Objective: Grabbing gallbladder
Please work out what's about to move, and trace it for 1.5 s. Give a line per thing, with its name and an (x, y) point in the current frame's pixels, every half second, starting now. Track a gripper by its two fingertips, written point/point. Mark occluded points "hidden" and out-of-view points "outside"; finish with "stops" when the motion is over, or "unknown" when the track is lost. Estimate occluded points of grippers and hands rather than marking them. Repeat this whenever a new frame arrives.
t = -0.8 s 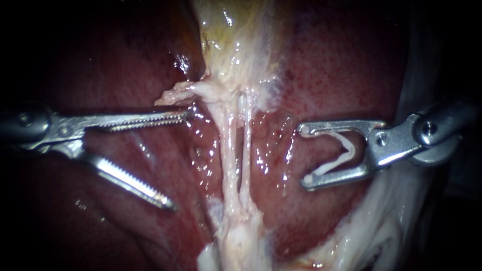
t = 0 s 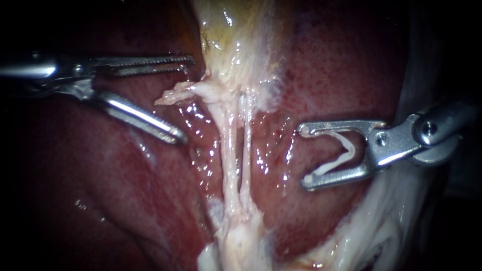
yellowish gallbladder: (237, 50) (237, 50) (234, 45) (228, 40)
left gripper: (193, 61)/(185, 140) (192, 90)/(192, 101) (182, 69)/(182, 81) (166, 50)/(164, 61)

